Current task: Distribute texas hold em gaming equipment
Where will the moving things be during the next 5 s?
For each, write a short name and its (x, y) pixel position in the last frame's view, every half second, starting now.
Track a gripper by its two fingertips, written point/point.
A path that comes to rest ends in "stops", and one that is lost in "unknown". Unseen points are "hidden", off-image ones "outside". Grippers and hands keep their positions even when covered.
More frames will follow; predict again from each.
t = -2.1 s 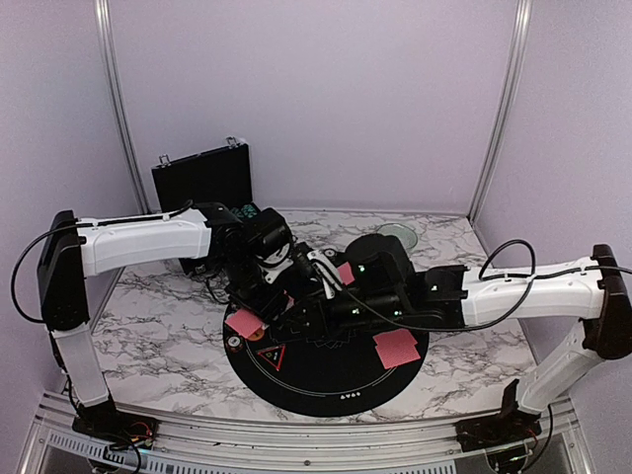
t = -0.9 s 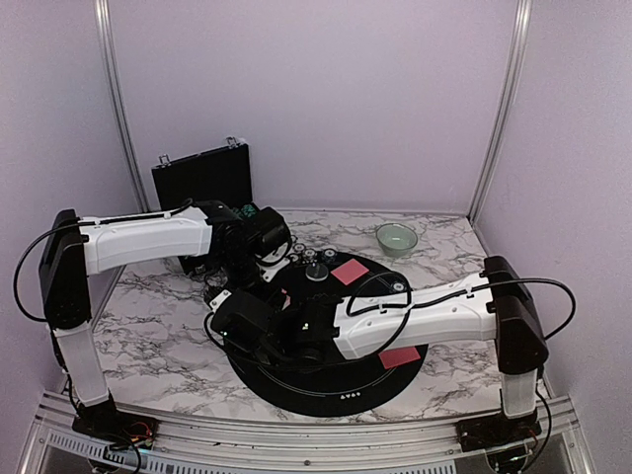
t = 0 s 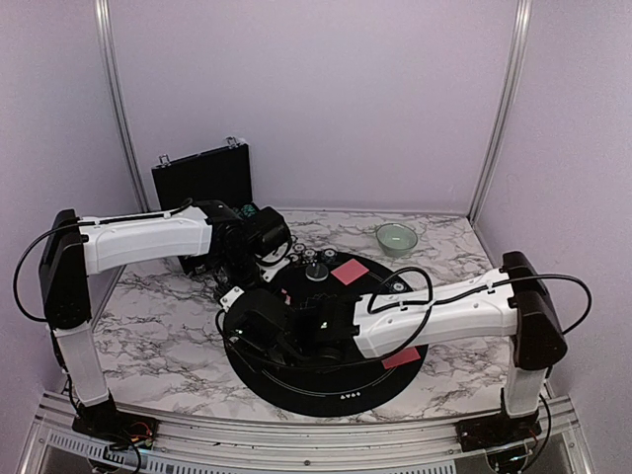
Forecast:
red-backed card deck: (272, 304) (272, 305) (278, 308) (285, 312) (288, 315) (288, 315) (287, 311) stops
left gripper: (275, 312)/(271, 300) (275, 314)/(271, 301) (280, 318)/(277, 304) (286, 323)/(282, 309) (288, 327)/(285, 313) (288, 326)/(285, 313) (287, 323)/(284, 309) stops
right gripper: (257, 312)/(263, 321) (285, 309)/(289, 320) (304, 299)/(307, 309) (304, 298)/(308, 310) (299, 303)/(305, 318) (293, 306)/(299, 322) (294, 302)/(300, 319) (293, 300)/(299, 316) (292, 299)/(299, 314) stops

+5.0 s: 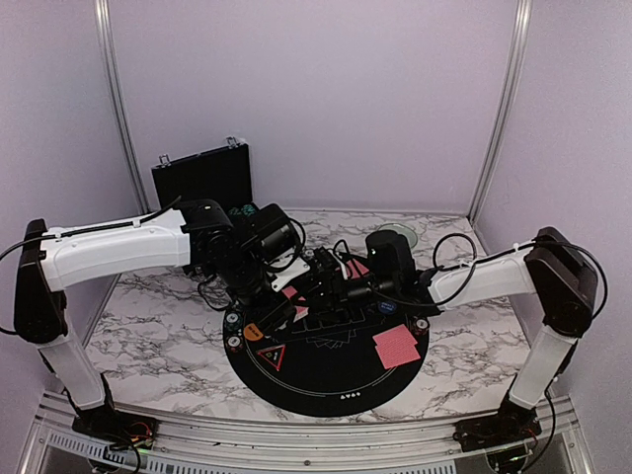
right gripper: (294, 297)/(300, 311) (295, 296)/(301, 308) (296, 295)/(302, 303) (297, 295)/(302, 305) (298, 295)/(303, 306) (298, 294)/(303, 308) (298, 295)/(303, 303) (309, 292)/(313, 299) stops

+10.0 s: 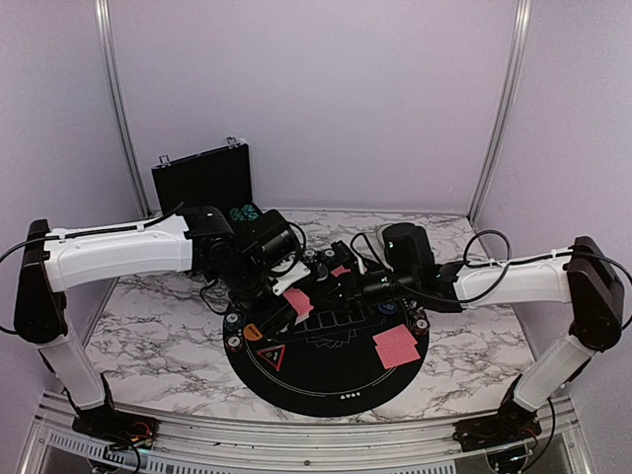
red-backed card deck: (290, 309) (290, 309) (290, 308) (290, 308) (289, 309) (289, 309) (282, 307) (274, 304) (270, 302) (262, 300) (258, 296)
red-backed playing card: (294, 304) (293, 303) (294, 302) (297, 300) (301, 297) (301, 296) (305, 287) (308, 282) (315, 276) (312, 288) (293, 285)
left gripper: (288, 323)/(285, 308) (288, 323)/(285, 308) (288, 322)/(285, 307) (288, 322)/(285, 307) (287, 324)/(284, 309) (286, 324)/(283, 309) (279, 323)/(276, 308) (270, 320)/(268, 305) (266, 318)/(264, 303) (258, 314)/(257, 300) (254, 310)/(253, 296)
right gripper: (306, 294)/(310, 303) (305, 293)/(308, 300) (306, 291)/(309, 297) (312, 288)/(314, 292) (319, 282)/(321, 286) (320, 281)/(322, 285) (326, 274)/(328, 277) (329, 270)/(331, 274) (336, 266)/(338, 270) (331, 277)/(333, 281) (310, 274)/(312, 278)

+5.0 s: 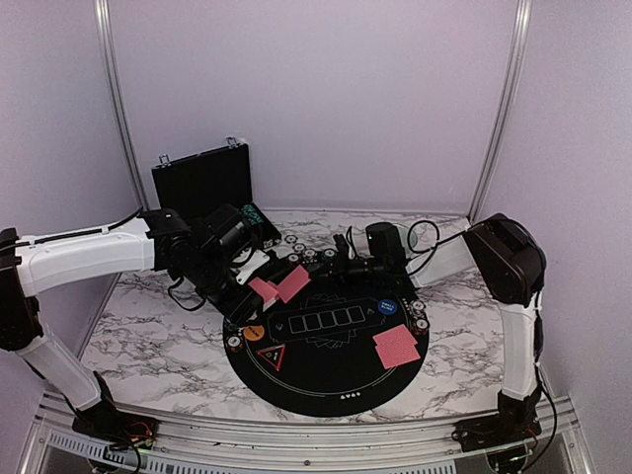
red-backed card deck: (258, 295) (257, 294) (256, 293) (256, 293) (256, 294) (257, 299) (263, 301) (270, 302) (276, 302) (281, 299) (283, 298)
red-backed playing card: (291, 284) (280, 291) (272, 296) (272, 297) (272, 297) (272, 297) (272, 297) (272, 297) hidden hidden hidden
left gripper: (254, 310)/(253, 296) (253, 309)/(252, 295) (252, 308)/(251, 294) (252, 308)/(251, 294) (252, 309)/(251, 295) (252, 315)/(251, 300) (259, 317)/(258, 302) (266, 318)/(265, 303) (273, 317)/(271, 302) (279, 313)/(276, 299) (281, 311)/(278, 297)
right gripper: (308, 274)/(310, 277) (297, 281)/(299, 285) (286, 288)/(289, 292) (282, 289)/(287, 295) (288, 284)/(293, 294) (318, 271)/(322, 281) (317, 275)/(321, 285) (316, 280)/(320, 289) (313, 280)/(317, 291) (308, 278)/(312, 290) (302, 279)/(306, 291)

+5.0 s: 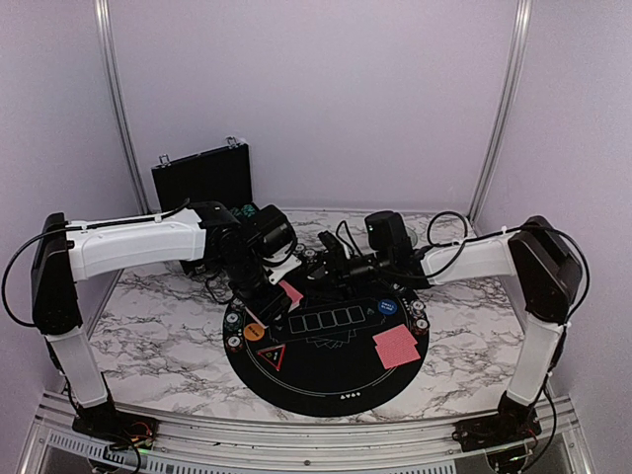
right gripper: (301, 279)/(306, 291) (289, 286)/(296, 299) (285, 289)/(292, 304) (285, 289)/(292, 304) (285, 288)/(292, 302) (286, 288)/(293, 299) (288, 286)/(294, 294) (293, 283)/(298, 288) (300, 283)/(304, 289) (297, 284)/(302, 293) (294, 285)/(300, 294)

